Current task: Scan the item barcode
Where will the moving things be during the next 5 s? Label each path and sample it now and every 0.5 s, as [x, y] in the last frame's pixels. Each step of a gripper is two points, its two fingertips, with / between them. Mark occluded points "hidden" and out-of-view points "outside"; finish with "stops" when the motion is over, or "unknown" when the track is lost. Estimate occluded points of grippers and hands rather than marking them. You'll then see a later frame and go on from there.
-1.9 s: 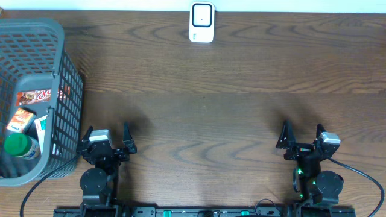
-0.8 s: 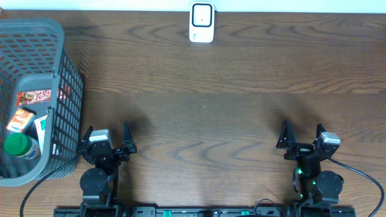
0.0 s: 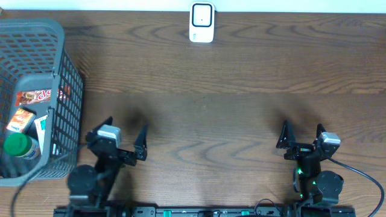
robot's left gripper: [111, 117]/[144, 124] [112, 107]/[146, 112] [23, 91]/[59, 65] outside outside outside/[14, 124] outside/[26, 130] [6, 154]/[32, 133] [14, 158]/[38, 136] [17, 156]/[35, 139] outside/[14, 128]

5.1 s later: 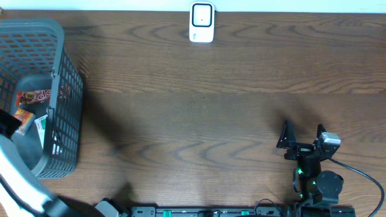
white jar with green lid: hidden [17, 86] [63, 75] hidden hidden hidden hidden [171, 122] stops
robot's left gripper: outside/[4, 124] outside/[7, 93] [84, 81]/[100, 69] [138, 95]/[159, 86] [155, 122]/[172, 108] [164, 133]/[176, 113] [152, 111]/[172, 86] [8, 110]/[29, 71] outside [0, 129]/[32, 110] [26, 141]/[55, 124]

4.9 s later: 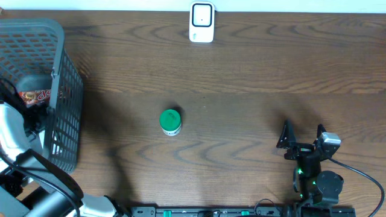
white and green packet: [48, 134] [48, 134] [48, 132] [32, 120] [23, 92] [98, 78] [154, 86] [181, 104] [208, 122] [213, 125] [213, 125]
robot's left gripper: [21, 140]/[50, 122] [37, 146]/[63, 129] [47, 138]/[60, 128] [34, 133]/[47, 123] [1, 102]/[16, 87] [100, 75]/[114, 69] [181, 82]/[196, 82] [209, 111]/[223, 115] [206, 116]/[221, 133] [202, 84]/[224, 111] [59, 72]/[102, 63]

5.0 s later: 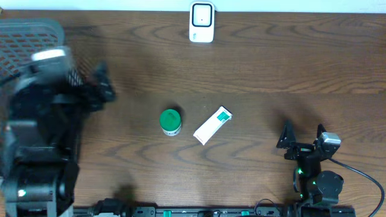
small orange box: hidden [21, 121] [21, 121] hidden hidden hidden hidden hidden [210, 81] hidden hidden
robot's left gripper: [59, 72]/[102, 63] outside/[9, 79] outside/[12, 98] [4, 131]/[17, 104] [15, 136]/[27, 111] [15, 133]/[24, 114] [11, 130]/[19, 114] [4, 72]/[15, 52] [168, 64]/[188, 64] [228, 100]/[244, 109] [239, 120]/[249, 135]

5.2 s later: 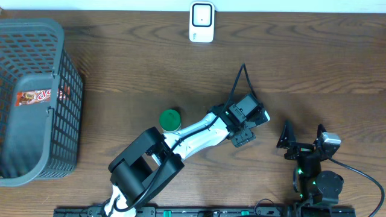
red candy bar: [43, 95] [43, 95] [43, 95] [43, 95] hidden [43, 95] [43, 95] [43, 95] [43, 95] [43, 96] [35, 94]
robot's left gripper: [238, 120]/[247, 137] [234, 114]/[242, 136] [212, 70]/[234, 99] [73, 51]/[119, 51] [19, 72]/[57, 50] outside/[20, 63] [17, 109]/[28, 78] [29, 110]/[40, 82] [34, 105]/[43, 79] [41, 105]/[48, 87] [46, 105]/[46, 104]

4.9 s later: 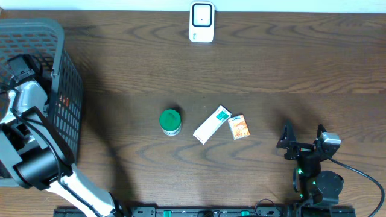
white and green packet: [213, 125] [213, 125] [213, 125] [213, 125] [213, 125] [213, 125] [210, 124] [200, 122] stops
small orange box: [239, 127] [239, 127] [239, 127] [239, 127] [239, 127] hidden hidden hidden hidden hidden [213, 105]
red candy bar: [43, 97] [2, 83] [77, 54] [206, 87] [242, 108] [244, 126] [236, 135] [228, 120] [232, 118] stops
robot's left gripper: [46, 102]/[47, 100] outside [95, 55]/[96, 54] [209, 90]/[211, 90] [243, 112]/[244, 112] [254, 137]/[256, 138] [227, 136]/[229, 137] [218, 123]/[220, 123] [226, 118]/[234, 120] [235, 101]/[255, 111] [152, 48]/[185, 51]

